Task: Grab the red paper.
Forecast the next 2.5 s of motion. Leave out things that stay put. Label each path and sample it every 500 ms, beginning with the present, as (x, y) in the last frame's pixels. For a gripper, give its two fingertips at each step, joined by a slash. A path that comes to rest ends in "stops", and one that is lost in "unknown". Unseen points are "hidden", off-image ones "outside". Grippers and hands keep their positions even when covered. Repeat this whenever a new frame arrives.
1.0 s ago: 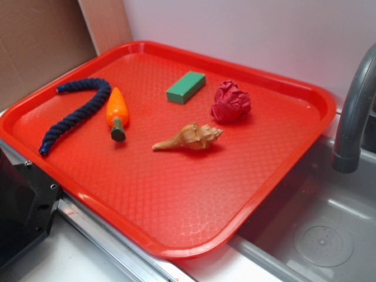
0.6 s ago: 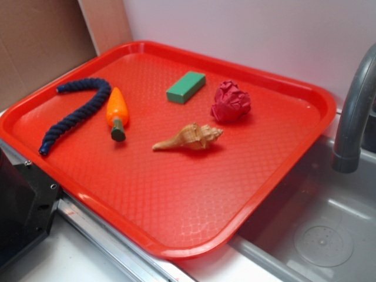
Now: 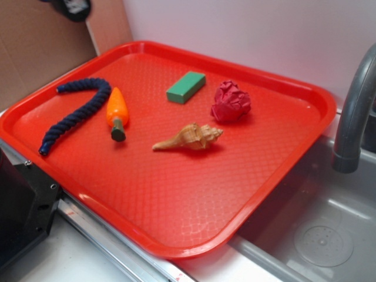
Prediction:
crumpled red paper: (230, 103) (230, 103) (230, 103) (229, 103) (227, 102) (205, 83)
robot's right gripper: (67, 7)/(94, 20) (144, 36)/(173, 52) (192, 69)/(220, 85) (224, 98)/(249, 114) (228, 102)/(247, 115) (208, 90)/(226, 103)

